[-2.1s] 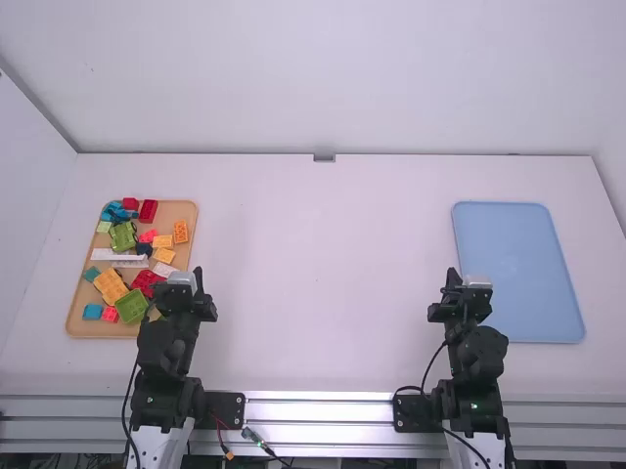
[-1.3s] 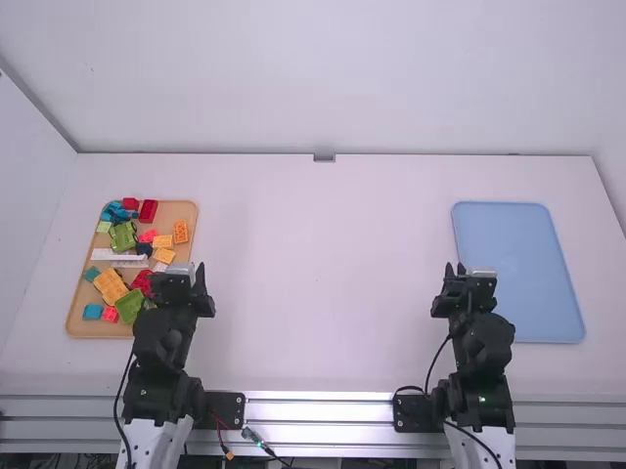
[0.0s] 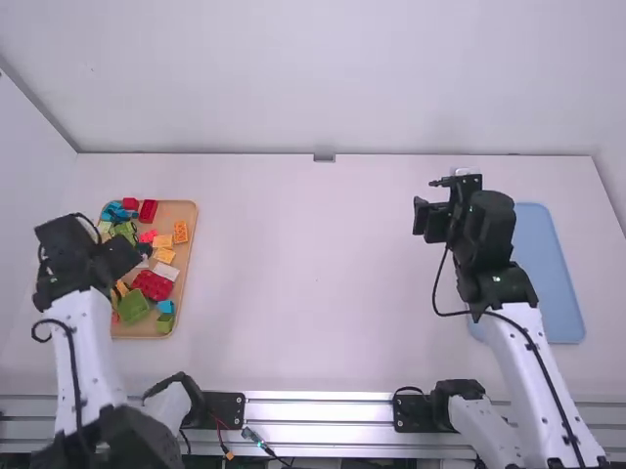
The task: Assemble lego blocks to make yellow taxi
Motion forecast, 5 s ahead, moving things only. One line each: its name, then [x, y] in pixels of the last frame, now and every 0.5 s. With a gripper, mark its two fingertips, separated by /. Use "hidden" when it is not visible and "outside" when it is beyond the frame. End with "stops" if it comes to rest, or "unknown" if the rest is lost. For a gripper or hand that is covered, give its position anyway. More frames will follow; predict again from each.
yellow lego car base with wheels: [111, 286] [111, 286] [111, 286] [110, 285] [107, 277] [103, 269] [206, 229] [303, 251] [324, 279] [323, 277] [322, 272]
robot's left gripper: [93, 276]/[128, 250] [86, 294]/[120, 266] [92, 304]/[122, 282] [102, 302]/[132, 282] [109, 302]/[129, 288] [98, 290]/[117, 273] [186, 219]/[210, 220] [308, 261]/[312, 283] [311, 272]/[310, 294] [314, 268]/[311, 303] [288, 230]/[301, 263]
robot's right gripper: [416, 198]/[457, 194] [408, 187]/[454, 182] [408, 186]/[454, 181] [408, 186]/[454, 180] [407, 186]/[453, 181] [407, 188]/[453, 183] [407, 188]/[453, 183] [425, 197]/[473, 195] [425, 199]/[474, 196] [422, 198]/[471, 195] [420, 196]/[469, 192]

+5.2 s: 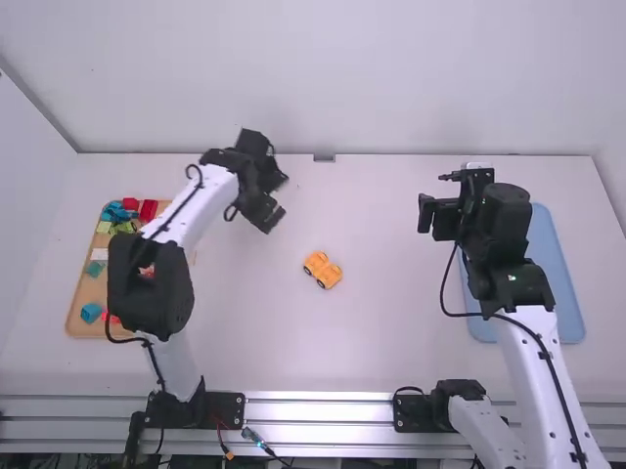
robot's left gripper: [247, 202]/[275, 226] [154, 235]/[188, 212] [157, 271]/[177, 244] [157, 268]/[173, 245] [156, 266]/[171, 246] [157, 260]/[171, 242] [160, 266]/[173, 249] [158, 261]/[170, 245] [160, 265]/[172, 248] [164, 264]/[175, 249] [166, 261]/[173, 252]

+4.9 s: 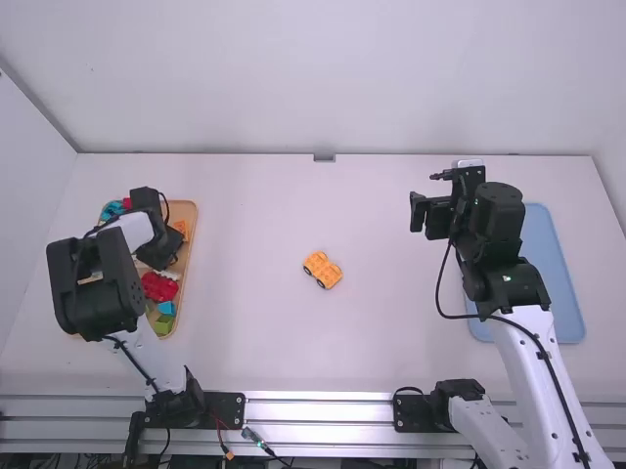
yellow lego brick: [164, 255] [164, 255] hidden [266, 221] [287, 218] [304, 217] [309, 218] [314, 219] [323, 210] [339, 209] [367, 246]
robot's left gripper: [166, 261]/[173, 252] [167, 261]/[173, 252] [151, 242]/[158, 233] [222, 213]/[233, 212] [287, 217]/[293, 226] [311, 217]/[313, 227] [314, 220]/[315, 229] [315, 222]/[316, 232] [315, 213]/[318, 244] [298, 216]/[313, 235] [268, 201]/[292, 214]
robot's right gripper: [412, 194]/[461, 188] [412, 194]/[460, 188] [402, 195]/[448, 186] [365, 187]/[397, 178] [340, 213]/[345, 187] [322, 236]/[315, 205] [314, 230]/[311, 213] [312, 224]/[311, 216] [310, 223]/[309, 216] [338, 198]/[341, 195] [366, 230]/[374, 226]

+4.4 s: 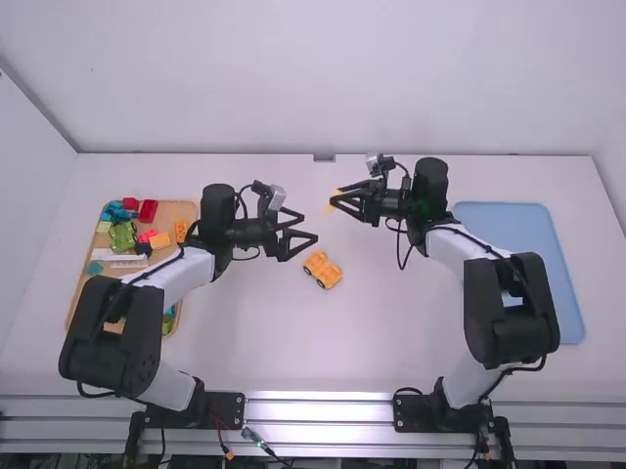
yellow lego brick: [334, 201] [361, 238] [382, 268] [373, 272] [368, 275] [374, 276] [377, 286] stops
robot's left gripper: [305, 217]/[317, 238] [273, 207]/[296, 220] [254, 189]/[279, 201] [237, 187]/[263, 196] [237, 187]/[263, 196] [237, 186]/[263, 195] [232, 186]/[260, 194] [231, 186]/[260, 193] [221, 198]/[252, 198] [270, 226]/[279, 262] [311, 244]/[297, 279]
robot's right gripper: [331, 199]/[333, 194] [362, 222]/[370, 220] [371, 271]/[377, 263] [358, 281]/[366, 276] [365, 267]/[374, 269] [366, 273]/[374, 269] [372, 286]/[372, 278] [378, 301]/[377, 266] [358, 281]/[356, 242] [364, 267]/[372, 226] [353, 263]/[360, 221]

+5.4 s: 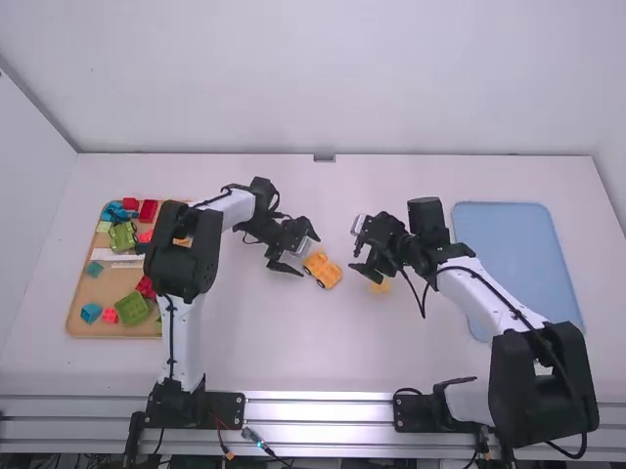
yellow lego car base with wheels: [322, 270] [322, 270] [322, 270] [323, 275] [325, 280] [312, 278] stops
yellow lego brick: [379, 284] [380, 285] [380, 285] [380, 285] [380, 285] [380, 285] [380, 285] [380, 285] [380, 284] [369, 279] [346, 274]
robot's left gripper: [320, 242]/[303, 274] [337, 250]/[319, 282] [330, 255]/[316, 282] [331, 265]/[322, 286] [326, 268]/[323, 290] [309, 268]/[310, 291] stops
robot's right gripper: [350, 263]/[363, 225] [349, 267]/[362, 229] [349, 268]/[362, 230] [349, 268]/[362, 230] [353, 268]/[367, 231] [361, 276]/[373, 240] [373, 288]/[382, 252] [375, 297]/[377, 264] [379, 290]/[378, 278] [370, 280]/[371, 271] [337, 264]/[338, 254]

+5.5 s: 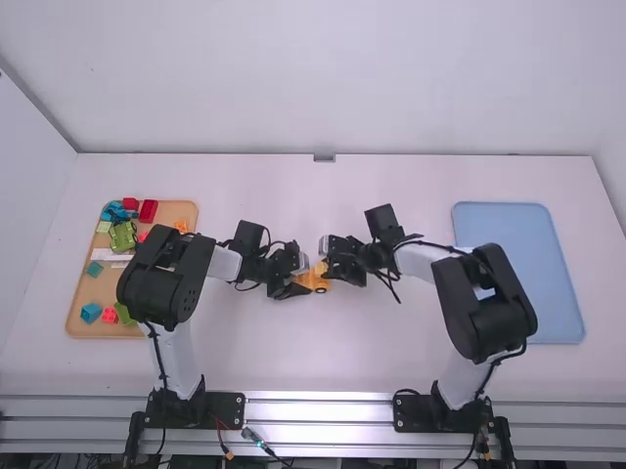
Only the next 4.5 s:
robot's right gripper: [323, 273]/[323, 264] [318, 279]/[319, 270] [318, 280]/[319, 270] [318, 281]/[319, 271] [320, 281]/[321, 272] [320, 284]/[321, 266] [324, 275]/[324, 270] [322, 269]/[322, 269] [314, 272]/[314, 272] [316, 275]/[316, 275]

